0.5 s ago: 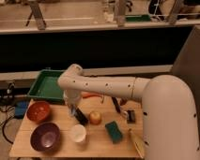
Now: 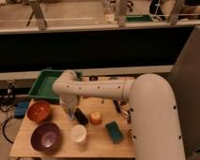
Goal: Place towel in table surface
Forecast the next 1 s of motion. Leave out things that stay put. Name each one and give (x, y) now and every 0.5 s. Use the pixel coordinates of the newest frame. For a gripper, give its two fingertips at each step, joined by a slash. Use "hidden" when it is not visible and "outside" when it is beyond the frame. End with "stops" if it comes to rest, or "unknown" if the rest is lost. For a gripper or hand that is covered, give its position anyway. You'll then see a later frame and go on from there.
robot's right gripper: (70, 114)/(68, 114) (74, 113)/(64, 115) (75, 111)/(53, 114)

